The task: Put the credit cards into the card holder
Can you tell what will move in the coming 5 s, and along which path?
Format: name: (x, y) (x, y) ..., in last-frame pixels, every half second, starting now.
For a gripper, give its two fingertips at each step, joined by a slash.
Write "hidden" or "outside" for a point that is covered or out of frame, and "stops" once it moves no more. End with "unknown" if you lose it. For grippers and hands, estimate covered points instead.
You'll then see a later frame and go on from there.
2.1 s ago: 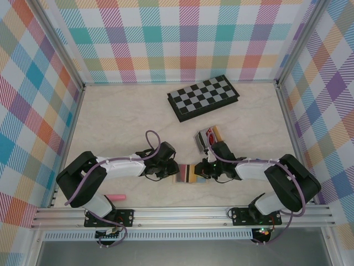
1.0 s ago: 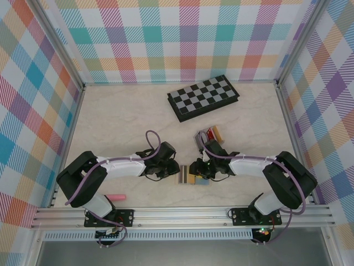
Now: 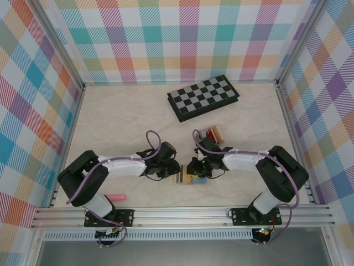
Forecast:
black credit card: (200, 142) (200, 142) (200, 142) (201, 142) (201, 142) (201, 142) (201, 141) (201, 140) (199, 136) (200, 132) (204, 132)
robot's left gripper: (175, 172)/(178, 171) (174, 172)/(179, 170) (170, 169)/(177, 166) (174, 162)/(183, 158) (177, 158)/(188, 153) (173, 157)/(185, 151) (173, 157)/(185, 151) (174, 157)/(185, 151) (174, 157)/(185, 151) (174, 157)/(185, 151) (176, 152)/(186, 145)
robot's right gripper: (187, 174)/(189, 175) (185, 173)/(188, 173) (186, 163)/(194, 165) (209, 142)/(216, 142) (201, 141)/(208, 139) (200, 139)/(207, 137) (203, 138)/(209, 135) (205, 136)/(209, 134) (207, 135)/(207, 135) (206, 132)/(206, 132) (209, 129)/(209, 129)

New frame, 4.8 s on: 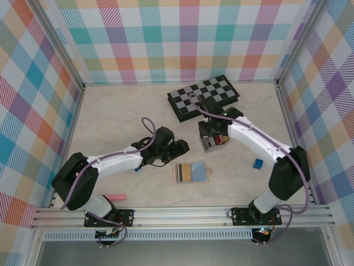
black credit card: (203, 130) (202, 134) (195, 137) (195, 138) (193, 141) (189, 147) (185, 155) (184, 166) (186, 170) (188, 170) (190, 170)
robot's left gripper: (176, 155)/(187, 149) (182, 145)/(189, 138) (189, 138)/(191, 135) (191, 136)/(191, 136) (187, 140)/(187, 140) (185, 144)/(185, 144) (178, 152)/(178, 152) (182, 164)/(182, 164) (184, 166)/(184, 166) (184, 166)/(184, 166) (186, 168)/(186, 168)
robot's right gripper: (207, 130)/(207, 130) (205, 133)/(205, 133) (199, 134)/(199, 134) (201, 136)/(201, 136) (199, 135)/(202, 138) (202, 139)/(206, 143) (203, 151)/(206, 154) (197, 166)/(200, 167) (203, 168)/(206, 169) stops

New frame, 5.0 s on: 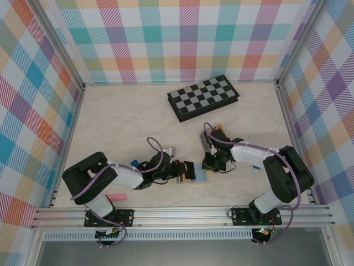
black credit card: (190, 170) (190, 172) (190, 173) (190, 173) (194, 173) (197, 173) (195, 175) stops
robot's left gripper: (186, 168)/(186, 168) (186, 171)/(186, 171) (186, 171)/(186, 171) (184, 172)/(184, 172) (190, 171)/(191, 170) (194, 171)/(199, 169) (188, 172)/(196, 170) (182, 168)/(192, 166) (177, 161)/(189, 157) (180, 159)/(192, 155) (177, 156)/(190, 151)
robot's right gripper: (204, 169)/(206, 170) (204, 169)/(206, 170) (204, 169)/(206, 170) (204, 169)/(206, 170) (204, 169)/(206, 170) (204, 169)/(206, 170) (207, 161)/(213, 163) (217, 144)/(224, 146) (217, 136)/(224, 136) (209, 137)/(215, 136) (207, 137)/(213, 135)

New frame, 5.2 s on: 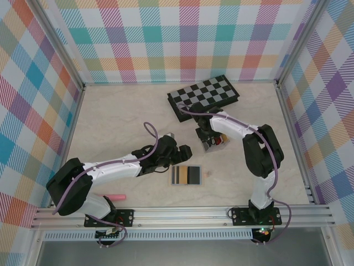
black credit card: (206, 141) (207, 139) (203, 134) (205, 130) (200, 139) (196, 140) (197, 138) (201, 141) (202, 155) (203, 164) (204, 168)
robot's left gripper: (175, 157)/(189, 152) (175, 158)/(189, 153) (175, 159)/(189, 154) (176, 158)/(189, 153) (184, 145)/(190, 137) (192, 141)/(193, 137) (193, 136)/(193, 136) (193, 139)/(194, 136) (168, 157)/(178, 150) (164, 168)/(175, 162) (167, 173)/(178, 168)
robot's right gripper: (207, 138)/(213, 135) (210, 135)/(214, 133) (212, 133)/(213, 133) (211, 130)/(211, 130) (205, 135)/(205, 135) (201, 136)/(201, 136) (202, 135)/(203, 136) (201, 137)/(201, 137) (206, 155)/(206, 155) (205, 161)/(205, 161) (205, 169)/(205, 169)

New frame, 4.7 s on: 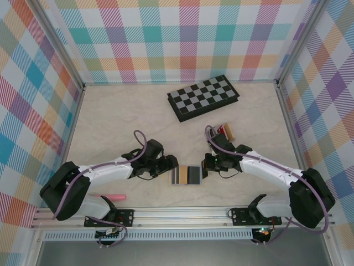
black credit card: (205, 168) (204, 168) (204, 169) (204, 169) (203, 169) (200, 170) (200, 169) (202, 171) (202, 170) (201, 170) (196, 167)
robot's right gripper: (206, 166)/(206, 166) (206, 167)/(206, 167) (205, 169)/(205, 169) (207, 168)/(207, 168) (205, 167)/(205, 167) (202, 168)/(202, 168) (203, 166)/(203, 167) (204, 169)/(204, 169) (204, 168)/(204, 168) (202, 168)/(202, 168) (197, 165)/(197, 165)

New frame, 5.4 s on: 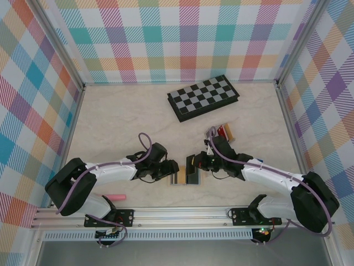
black credit card: (192, 175) (193, 175) (193, 175) (192, 174) (189, 173) (188, 173) (188, 173) (186, 173) (183, 174) (182, 174) (180, 175)
black credit card: (191, 165) (202, 167) (203, 168) (201, 167) (196, 166) (193, 167) (193, 166) (193, 167) (197, 165) (200, 164) (191, 171)
robot's left gripper: (168, 174)/(177, 170) (168, 174)/(177, 170) (168, 174)/(177, 170) (168, 174)/(177, 170) (168, 174)/(178, 170) (167, 171)/(178, 166) (166, 169)/(177, 164) (165, 168)/(177, 163) (165, 168)/(176, 163) (166, 170)/(178, 166) (168, 174)/(176, 171)
robot's right gripper: (193, 162)/(193, 162) (205, 165)/(205, 165) (206, 168)/(206, 168) (203, 167)/(203, 167) (197, 164)/(198, 164) (194, 164)/(194, 164) (195, 164)/(195, 164) (194, 165)/(194, 165) (201, 165)/(201, 165) (197, 164)/(198, 164) (193, 168)/(193, 168)

